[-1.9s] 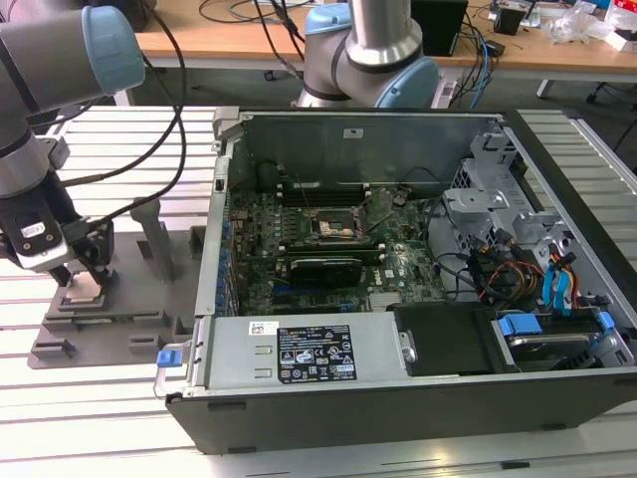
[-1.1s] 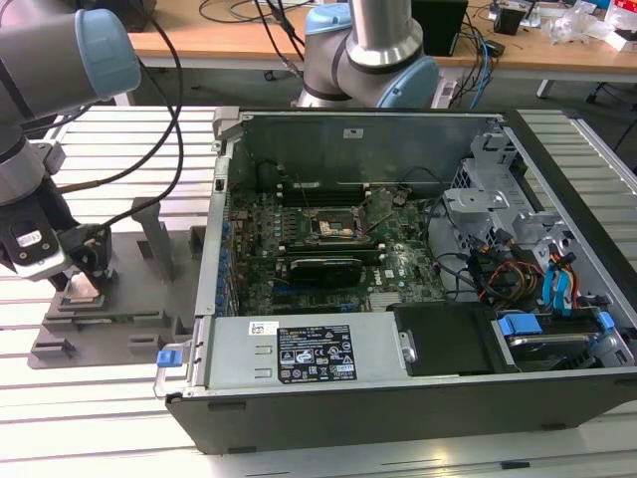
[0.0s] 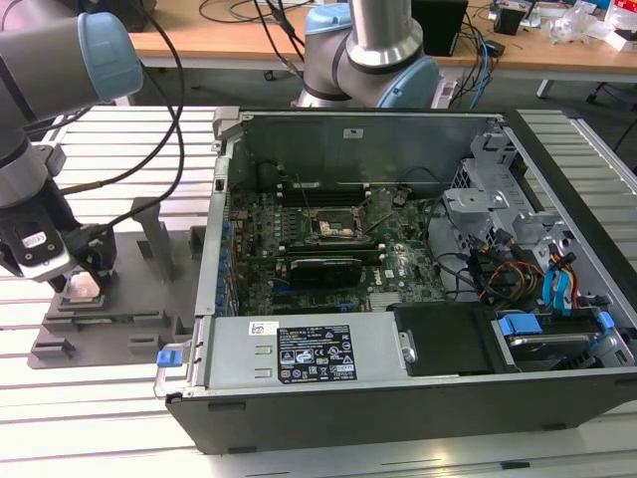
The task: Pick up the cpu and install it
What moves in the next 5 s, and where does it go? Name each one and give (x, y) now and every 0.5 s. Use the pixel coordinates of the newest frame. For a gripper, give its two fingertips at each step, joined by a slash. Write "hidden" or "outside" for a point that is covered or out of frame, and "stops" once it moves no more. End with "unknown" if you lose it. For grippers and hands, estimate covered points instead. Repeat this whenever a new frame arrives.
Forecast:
square silver CPU chip: (84, 288) (84, 288) (84, 288) (84, 288) (84, 288) (84, 288) (82, 284) (80, 281) (78, 278) (74, 272) (70, 267)
gripper: (111, 287)/(72, 290) (113, 288)/(74, 292) (114, 289)/(75, 293) (115, 289)/(76, 293) (115, 289)/(76, 293) (112, 290)/(79, 293) (113, 290)/(79, 293) (110, 286)/(76, 290) (107, 282)/(73, 285) (103, 275)/(68, 278) (100, 271)/(65, 274)

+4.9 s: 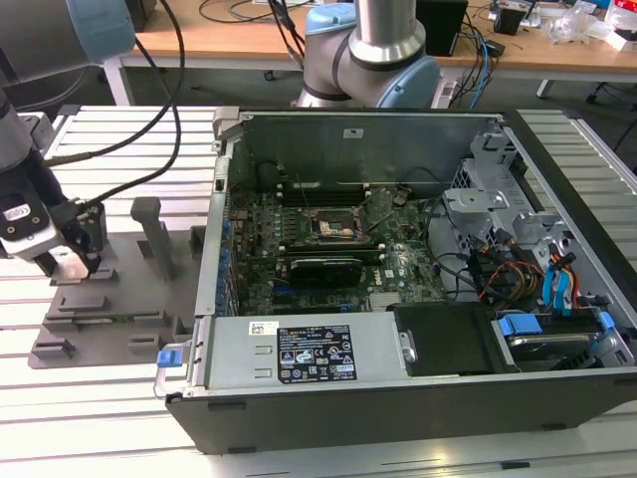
square silver CPU chip: (71, 268) (67, 264) (64, 260) (61, 255) (58, 251) (54, 247) (51, 243) (48, 239) (44, 235) (42, 231) (38, 224)
gripper: (101, 272)/(65, 275) (98, 267)/(62, 270) (96, 264)/(59, 267) (93, 260)/(56, 263) (91, 255)/(53, 258) (88, 251)/(50, 255) (86, 248)/(47, 251) (83, 243)/(44, 247) (81, 240)/(41, 243) (78, 235)/(38, 238) (75, 231)/(35, 234)

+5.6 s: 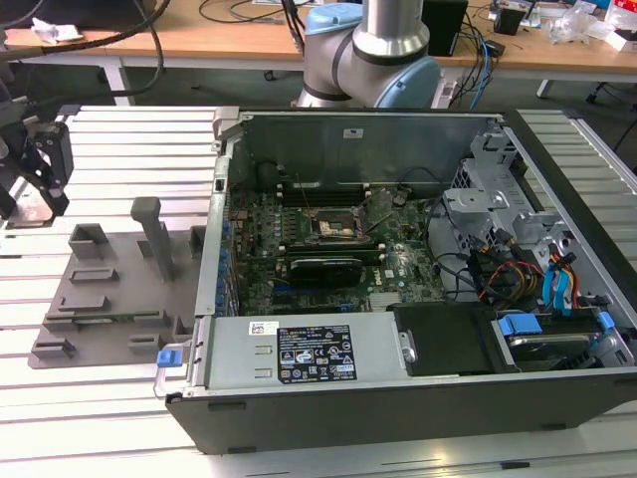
square silver CPU chip: (31, 211) (23, 197) (16, 183) (8, 169) (3, 157) (2, 149) (0, 140) (16, 148) (32, 155) (49, 162) (64, 164)
gripper: (70, 218)/(28, 221) (63, 203)/(19, 206) (54, 186)/(9, 190) (50, 179)/(3, 182) (44, 169)/outside (36, 156)/outside (39, 154)/outside (56, 157)/(8, 160) (77, 168)/(30, 171) (86, 173)/(41, 176) (97, 175)/(52, 179)

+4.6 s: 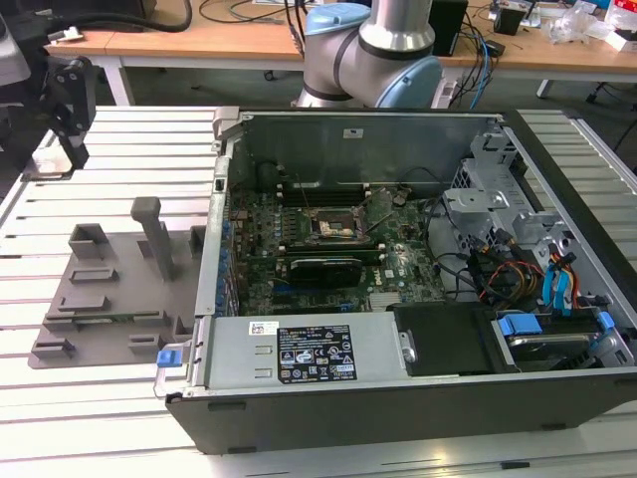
square silver CPU chip: (52, 163) (67, 164) (83, 166) (98, 167) (113, 167) (126, 167) (140, 166) (153, 166) (167, 165) (180, 165) (189, 165)
gripper: (88, 174)/(42, 177) (99, 176)/(54, 179) (121, 177)/(77, 180) (136, 176)/(92, 179) (149, 176)/(105, 179) (163, 176)/(119, 179) (175, 176)/(132, 179) (184, 175)/(141, 178) (197, 174)/(154, 177) (209, 174)/(167, 177) (218, 175)/(177, 177)

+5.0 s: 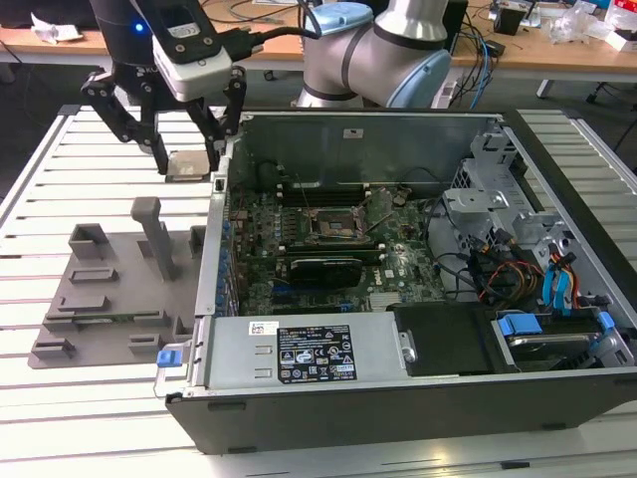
square silver CPU chip: (189, 165) (210, 163) (229, 162) (241, 161) (252, 161) (272, 161) (287, 161) (294, 161) (302, 162) (310, 162) (316, 164)
gripper: (218, 175)/(177, 177) (239, 171)/(199, 174) (252, 170)/(212, 173) (265, 169)/(226, 172) (276, 169)/(237, 172) (301, 167)/(263, 170) (309, 166)/(272, 169) (316, 166)/(279, 169) (323, 166)/(287, 169) (328, 168)/(292, 171) (333, 169)/(297, 172)

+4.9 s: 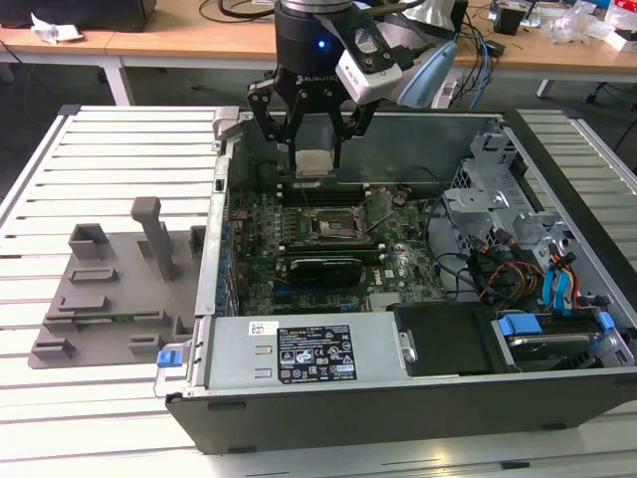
square silver CPU chip: (315, 163) (320, 165) (325, 166) (328, 167) (329, 169) (331, 172) (331, 175) (335, 175) (339, 174) stops
gripper: (332, 169)/(296, 172) (336, 170)/(301, 172) (342, 171)/(306, 174) (344, 173)/(309, 175) (346, 175)/(311, 178) (346, 178)/(312, 181) (347, 180)/(313, 183) (351, 179)/(317, 182) (354, 179)/(320, 182) stops

